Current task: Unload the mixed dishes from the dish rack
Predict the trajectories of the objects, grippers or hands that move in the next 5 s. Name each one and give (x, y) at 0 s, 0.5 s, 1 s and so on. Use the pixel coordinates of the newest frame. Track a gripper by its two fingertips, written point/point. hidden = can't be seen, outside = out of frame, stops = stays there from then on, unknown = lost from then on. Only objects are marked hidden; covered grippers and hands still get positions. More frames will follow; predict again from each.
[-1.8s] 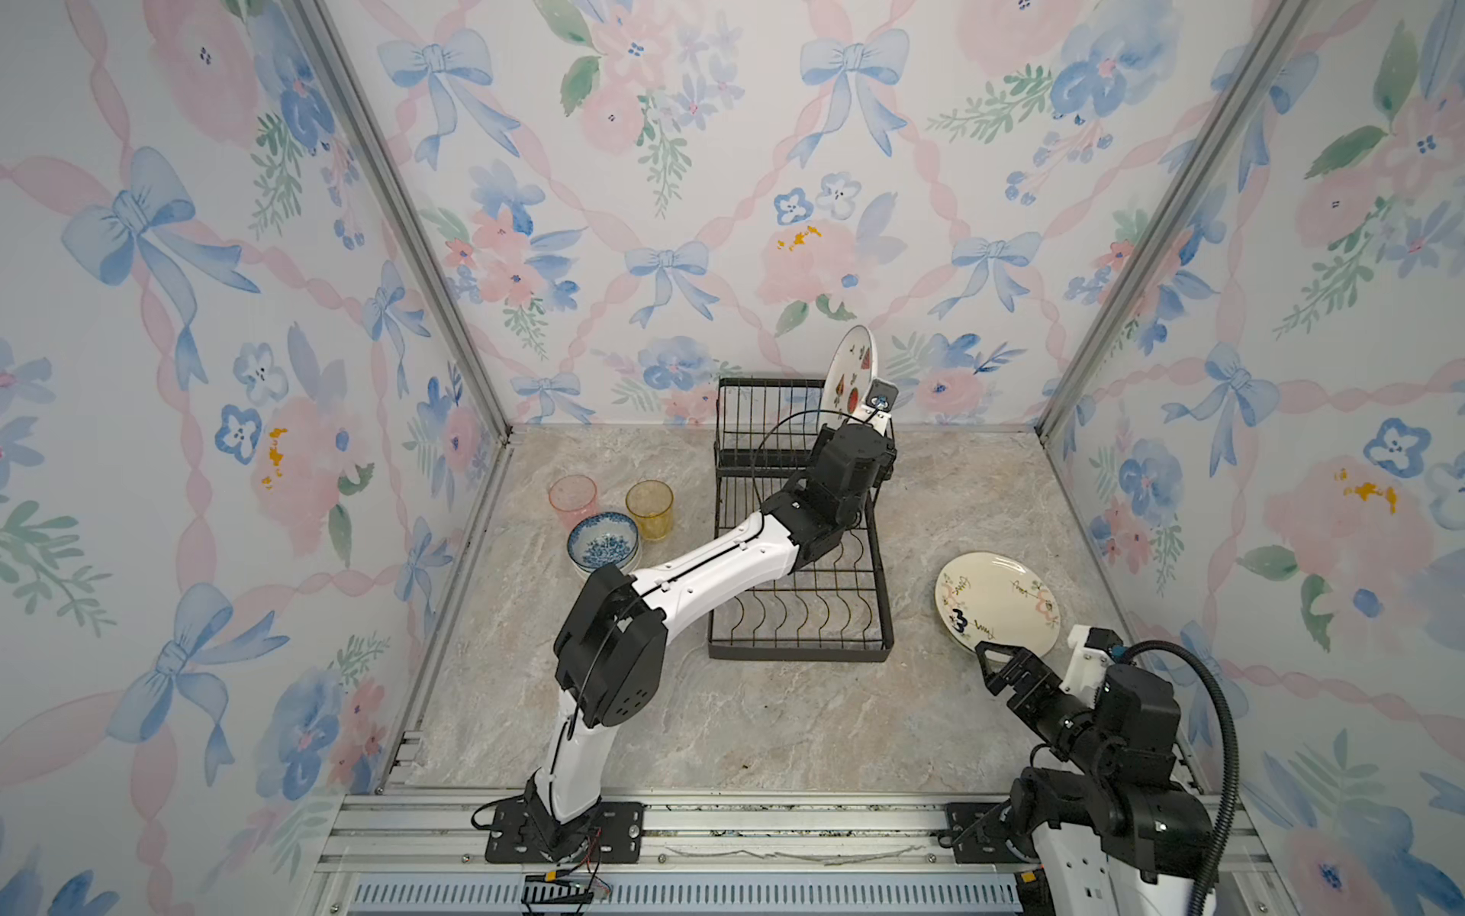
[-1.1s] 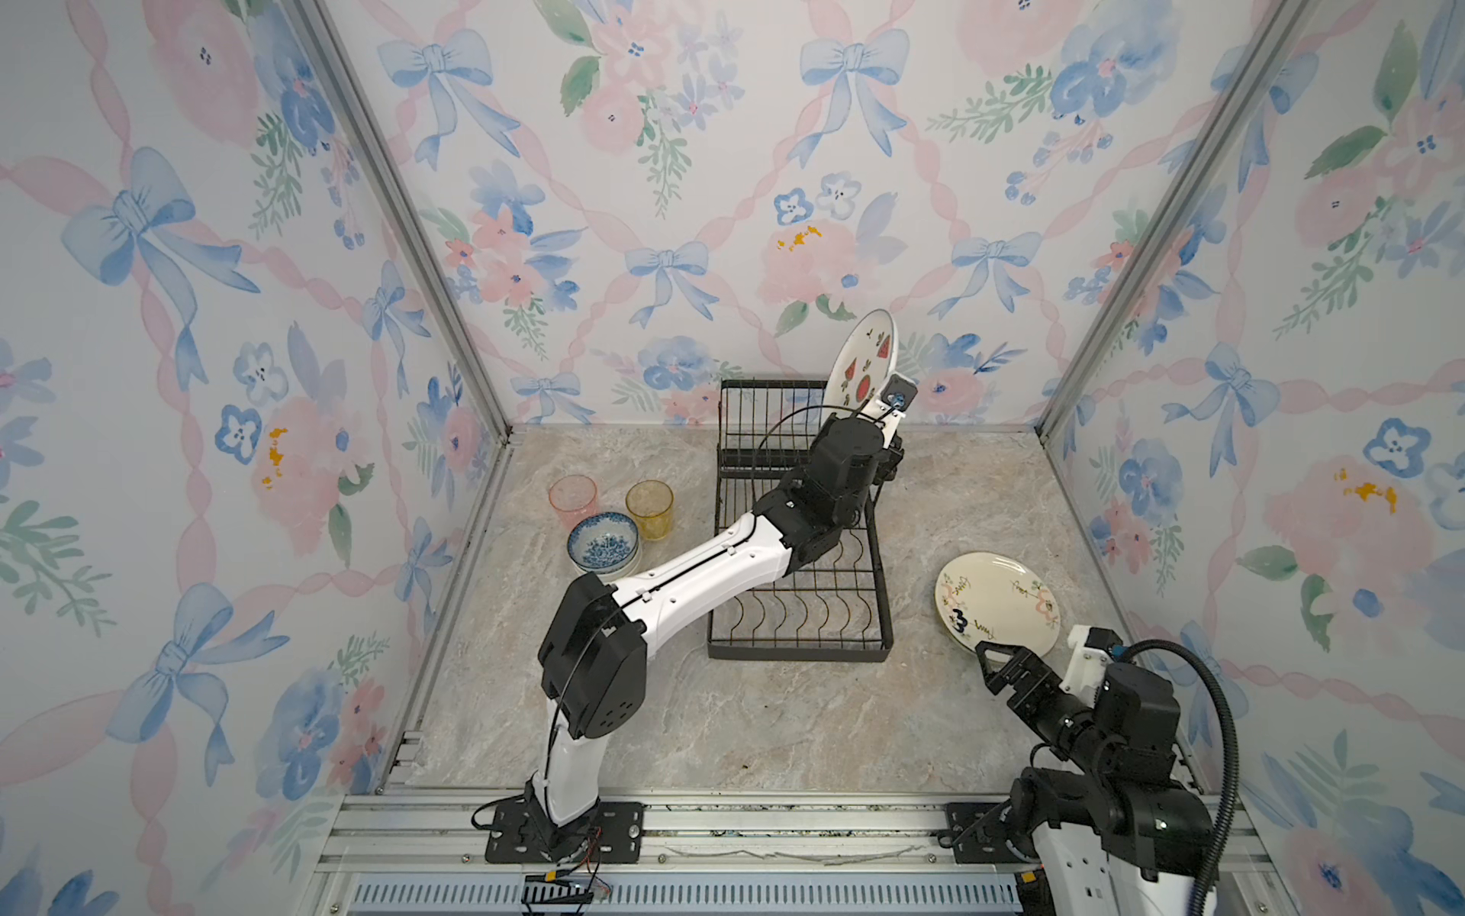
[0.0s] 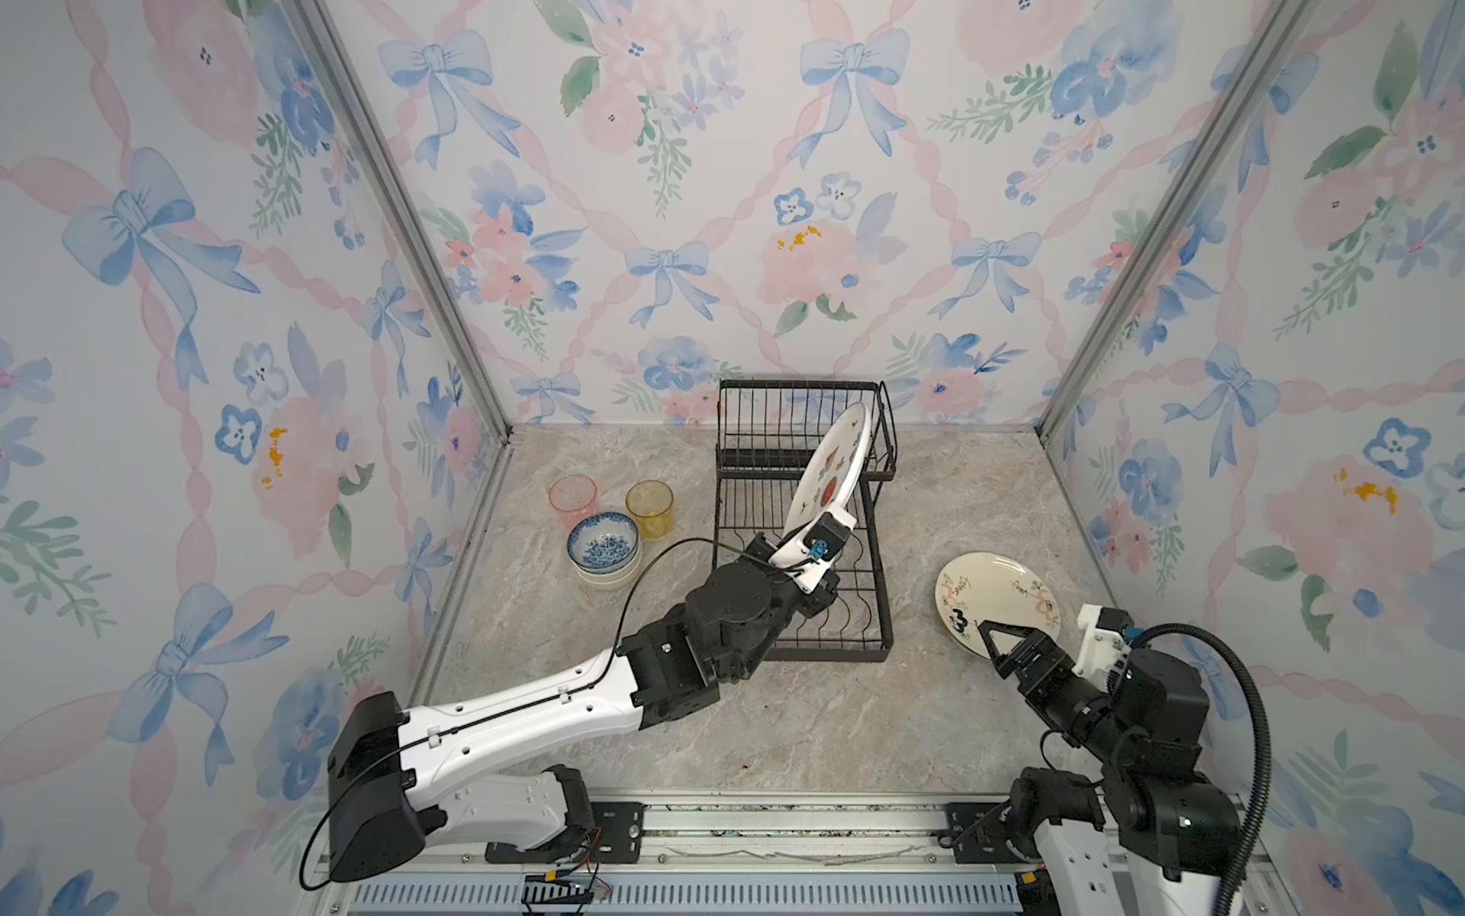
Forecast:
white plate with watermelon pattern: (831, 474) (820, 554) (815, 589) (815, 600) (838, 591) (845, 582) (856, 585) (879, 587) (944, 584) (997, 593) (1005, 597)
robot's left gripper: (828, 514)/(835, 521) (811, 590)/(817, 597) (807, 623)/(812, 630) (812, 630)/(815, 637) (836, 621)/(840, 628) (843, 614)/(846, 620) (839, 596)/(856, 630) (825, 586)/(859, 639) (770, 580)/(826, 631) (739, 575)/(802, 622) (724, 576)/(789, 620)
robot's right gripper: (982, 625)/(1013, 660) (961, 608)/(989, 642) (903, 558)/(937, 587) (871, 549)/(907, 580) (861, 553)/(891, 579) (879, 567)/(887, 573) (885, 574)/(890, 579) (918, 579)/(923, 584) (986, 581)/(990, 586) (1047, 597)/(1051, 604) (1045, 604)/(1048, 610)

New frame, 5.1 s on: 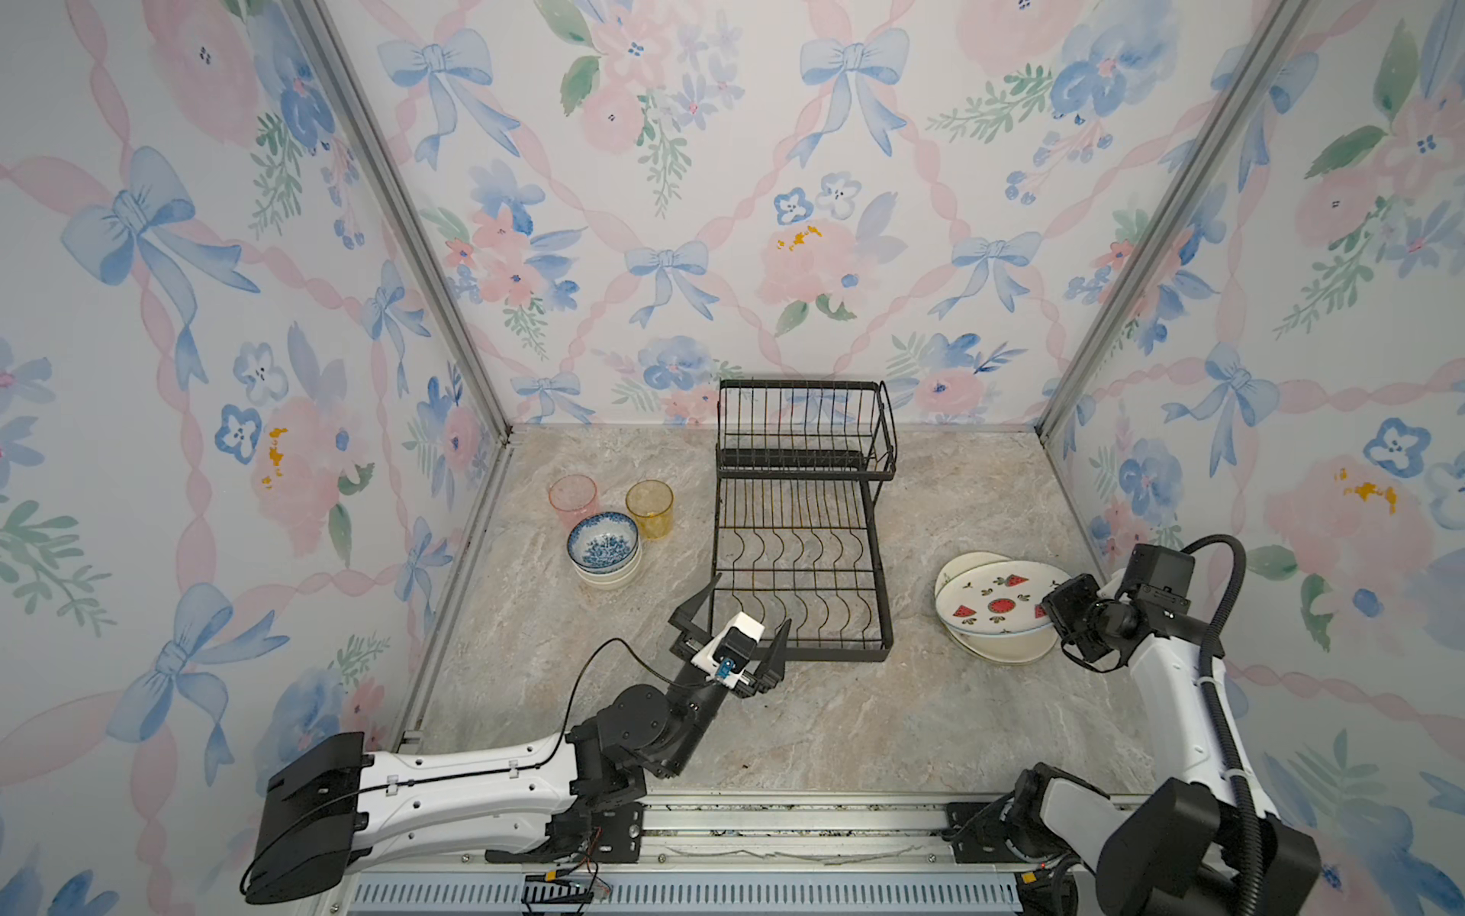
robot's left gripper: (723, 576)/(788, 620) (719, 573)/(784, 616) (716, 571)/(781, 612) (713, 568)/(779, 607) (712, 568)/(778, 607) (708, 563)/(775, 601) (631, 530)/(701, 543) (589, 548)/(653, 552) (579, 559)/(642, 564) stops
robot's right gripper: (1045, 603)/(1048, 609) (1036, 593)/(1054, 626) (1035, 591)/(1060, 640) (1028, 589)/(1055, 643) (1037, 594)/(1071, 647) (1026, 584)/(1070, 631) (999, 535)/(1052, 565) (989, 562)/(1051, 581) (989, 563)/(1052, 583) (982, 561)/(1044, 579) (966, 545)/(1027, 557)

